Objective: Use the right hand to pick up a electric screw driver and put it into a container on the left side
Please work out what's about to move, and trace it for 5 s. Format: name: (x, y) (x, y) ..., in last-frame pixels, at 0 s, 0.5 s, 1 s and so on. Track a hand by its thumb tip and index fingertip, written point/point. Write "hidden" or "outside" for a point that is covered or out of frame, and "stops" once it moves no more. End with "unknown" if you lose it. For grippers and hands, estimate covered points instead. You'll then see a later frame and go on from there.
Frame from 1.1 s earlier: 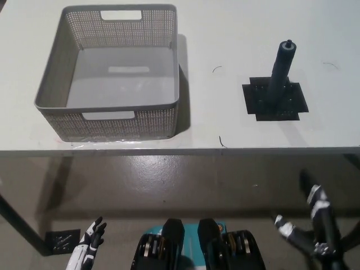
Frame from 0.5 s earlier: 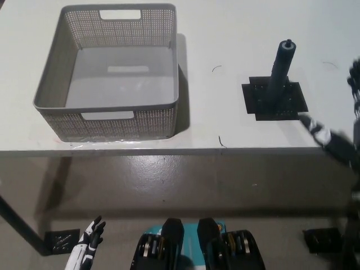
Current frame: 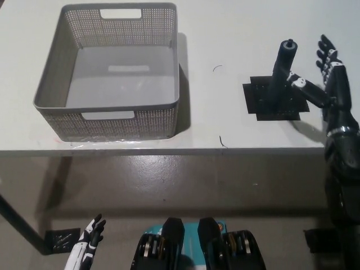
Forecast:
black cylindrical electric screwdriver: (280, 74) (280, 74) (280, 73) (281, 70) (280, 52) (240, 4) (167, 2) (110, 15) (133, 54) (142, 62) (149, 84)
left hand: (102, 237)/(105, 220) (103, 237)/(106, 220) (105, 233)/(109, 217) (107, 227)/(111, 211) (107, 227)/(111, 211) (107, 229)/(111, 213) (111, 235)/(115, 220) (117, 240)/(122, 226) (125, 240)/(130, 225) (129, 239)/(135, 225) (133, 241)/(141, 230)
right hand: (282, 70)/(323, 35) (274, 73)/(301, 54) (262, 71)/(280, 59) (265, 61)/(267, 47) (270, 54)/(275, 37) outside outside outside (113, 46)/(110, 26) (119, 48)/(121, 30) (119, 43)/(134, 17)

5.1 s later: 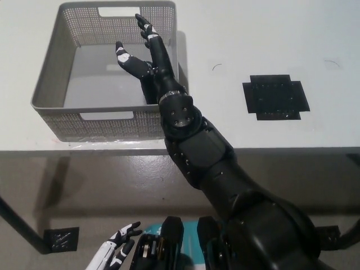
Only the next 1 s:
black cylindrical electric screwdriver: (150, 88) (162, 99) (166, 102)
left hand: (133, 241)/(142, 231) (133, 241)/(137, 226) (132, 244)/(135, 228)
right hand: (119, 42)/(136, 15) (150, 16)/(190, 2) (233, 0)/(286, 0)

